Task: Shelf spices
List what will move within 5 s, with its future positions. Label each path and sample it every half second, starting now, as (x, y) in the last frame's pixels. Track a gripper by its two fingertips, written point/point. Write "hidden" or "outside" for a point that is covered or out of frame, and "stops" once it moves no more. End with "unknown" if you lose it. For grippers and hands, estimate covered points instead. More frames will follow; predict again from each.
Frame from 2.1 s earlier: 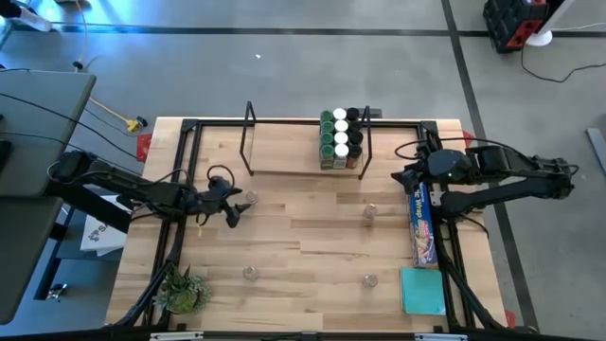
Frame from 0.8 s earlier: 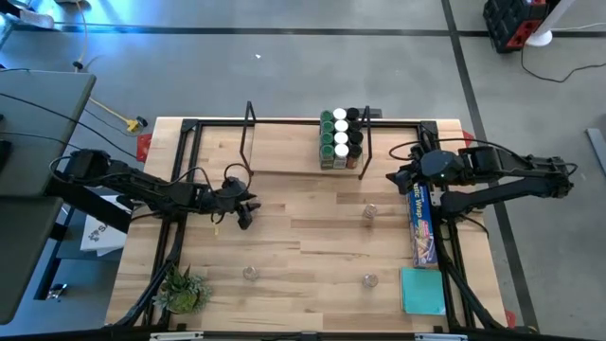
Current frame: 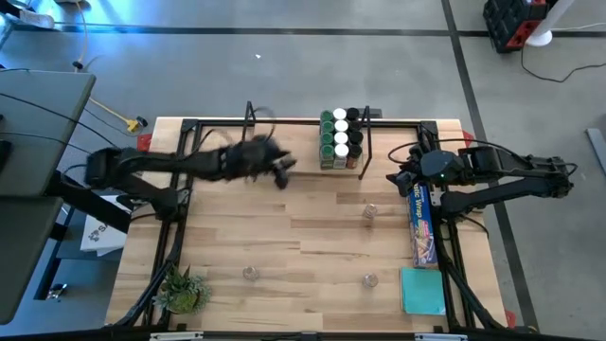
small clear spice jar: (287, 159) hidden (307, 134) (308, 135) (308, 137) (310, 136) stops
robot's left gripper: (290, 154)/(294, 161) (310, 129)/(314, 134) (308, 126)/(314, 131) (308, 121)/(316, 130) (302, 136)/(305, 142) (307, 141)/(307, 141) (309, 139)/(309, 139) (309, 138)/(309, 138) (280, 184)/(280, 184) (244, 242)/(247, 249) (233, 252)/(233, 272)

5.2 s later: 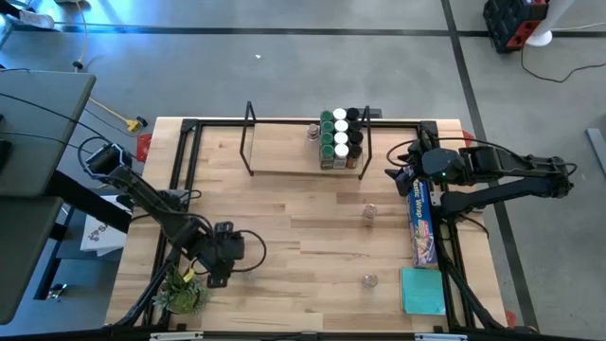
small clear spice jar: hidden hidden hidden hidden hidden (289, 170) (306, 148) (313, 141) hidden hidden hidden
robot's left gripper: (237, 251)/(235, 270) (250, 259)/(242, 278) (258, 267)/(249, 285) (258, 270)/(250, 285) (259, 267)/(256, 278) (278, 201)/(280, 211) (305, 140)/(310, 148) (313, 134)/(317, 143) (313, 135)/(317, 144) (314, 132)/(318, 141) (313, 130)/(318, 142)

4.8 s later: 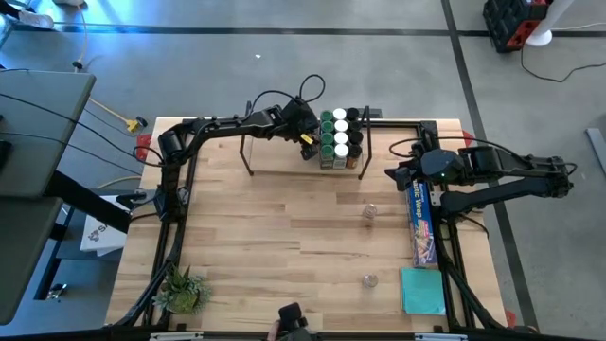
small clear spice jar: (369, 213) (369, 213) (369, 213) (369, 213) (337, 212) (296, 212) (280, 211) (279, 210) (279, 210) (281, 209) (299, 176)
robot's left gripper: (314, 132)/(318, 142) (310, 125)/(316, 138) (300, 131)/(307, 146) (280, 160)/(287, 176) (278, 168)/(285, 185) (266, 178)/(272, 195) (252, 184)/(257, 201) (276, 198)/(277, 214) (280, 201)/(279, 215) (283, 201)/(283, 210) (300, 169)/(302, 179)
robot's right gripper: (385, 171)/(398, 165) (385, 171)/(398, 165) (383, 208)/(387, 192) (372, 222)/(375, 205) (349, 220)/(350, 216) (301, 213)/(302, 210) (328, 178)/(329, 175) (378, 149)/(380, 146) stops

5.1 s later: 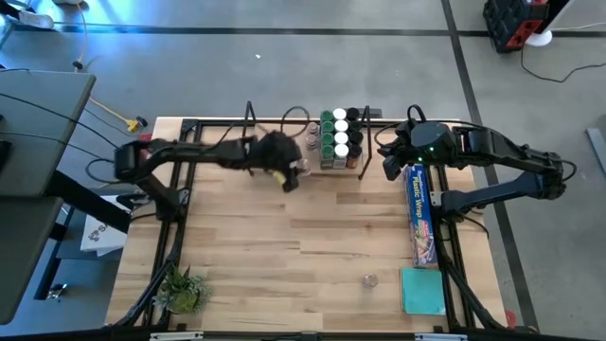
small clear spice jar: (303, 168) (308, 159) (310, 154) (309, 154) (310, 153) stops
robot's left gripper: (302, 161)/(305, 171) (309, 150)/(313, 160) (311, 143)/(314, 155) (309, 158)/(310, 167) (310, 164)/(310, 164) (311, 154)/(311, 154) (307, 160)/(307, 160) (330, 263)/(330, 264) (355, 274)/(353, 289) (372, 267)/(368, 284) (374, 268)/(371, 284)
robot's right gripper: (378, 150)/(380, 148) (378, 150)/(381, 148) (378, 150)/(381, 148) (378, 150)/(380, 148) (378, 150)/(381, 148) (378, 150)/(381, 148) (377, 153)/(380, 150) (388, 176)/(388, 172) (407, 179)/(408, 175) (413, 179)/(414, 175) (413, 179)/(414, 175)

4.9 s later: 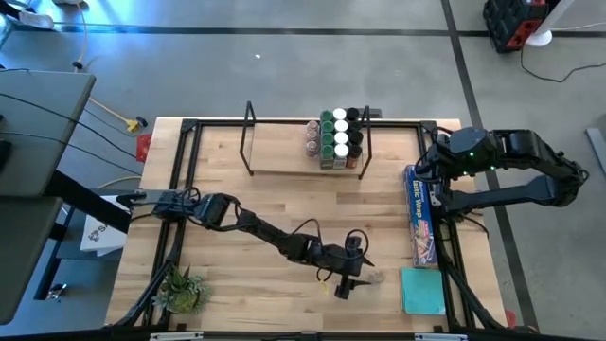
small clear spice jar: (376, 278) (377, 277) (362, 257) (342, 232) (322, 207) (306, 173) (305, 165) (306, 162) stops
robot's left gripper: (375, 267)/(371, 284) (382, 267)/(378, 284) (390, 269)/(387, 285) (389, 266)/(389, 277) (325, 196)/(329, 207) (309, 160)/(312, 169) (313, 156)/(316, 165) (313, 157)/(316, 168) (314, 149)/(318, 160) (300, 148)/(303, 157) (301, 161)/(302, 162)
robot's right gripper: (413, 179)/(414, 175) (413, 178)/(413, 174) (413, 178)/(414, 174) (413, 178)/(413, 174) (406, 172)/(407, 168) (402, 153)/(404, 150) (391, 151)/(393, 149) (386, 151)/(389, 149) stops

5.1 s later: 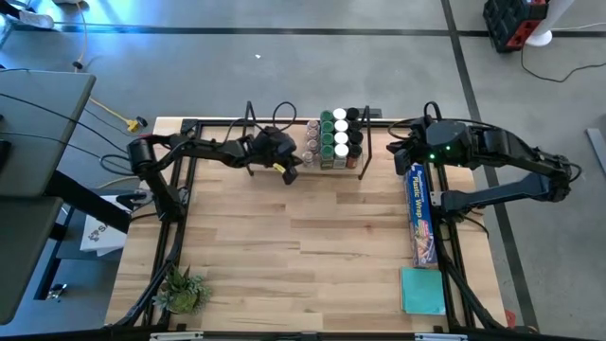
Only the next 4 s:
robot's left gripper: (302, 161)/(303, 161) (305, 166)/(306, 166) (303, 160)/(303, 160) (306, 161)/(306, 161) (304, 155)/(304, 155) (303, 153)/(303, 153) (268, 134)/(268, 134) (228, 122)/(228, 122) (226, 122)/(226, 122)
robot's right gripper: (387, 147)/(389, 145) (387, 147)/(390, 145) (386, 146)/(389, 144) (386, 146)/(389, 144) (386, 147)/(389, 145) (386, 149)/(388, 147) (420, 170)/(419, 167) (403, 179)/(403, 177) (386, 181)/(386, 180)

